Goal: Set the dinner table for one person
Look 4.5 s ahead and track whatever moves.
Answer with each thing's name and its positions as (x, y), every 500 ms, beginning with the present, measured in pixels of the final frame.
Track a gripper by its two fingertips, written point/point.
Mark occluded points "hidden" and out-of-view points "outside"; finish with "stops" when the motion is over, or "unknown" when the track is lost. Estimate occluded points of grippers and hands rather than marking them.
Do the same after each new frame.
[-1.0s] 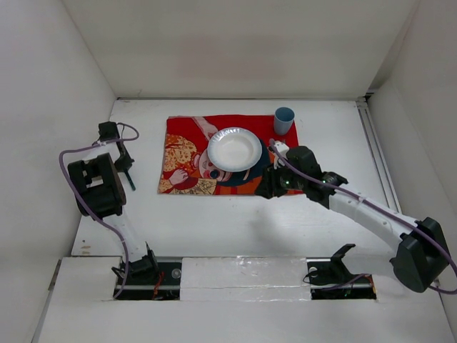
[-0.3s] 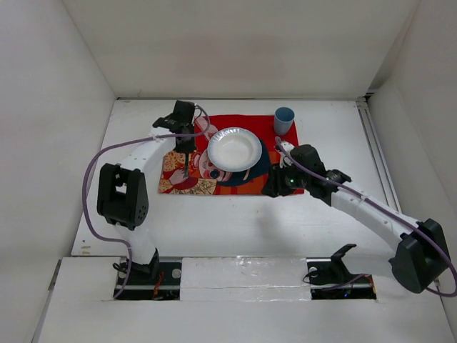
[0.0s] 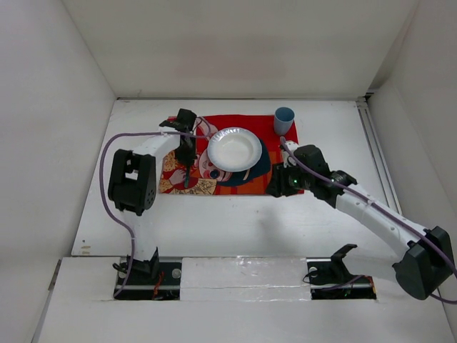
robot's left gripper: (190, 165)/(191, 165) (189, 165)/(191, 165) (184, 157)/(186, 157) (184, 159)/(186, 159) (185, 160)/(186, 160) (184, 163)/(186, 163) (180, 164)/(189, 164) (159, 144)/(185, 139) (101, 163)/(128, 146) (83, 189)/(110, 169)
robot's right gripper: (265, 191)/(273, 189) (263, 193)/(272, 191) (261, 196)/(270, 194) (261, 197)/(269, 195) (260, 196)/(269, 194) (259, 197)/(267, 195) (258, 197)/(267, 195) (271, 180)/(293, 176) (348, 168)/(376, 170) (369, 181)/(398, 185)

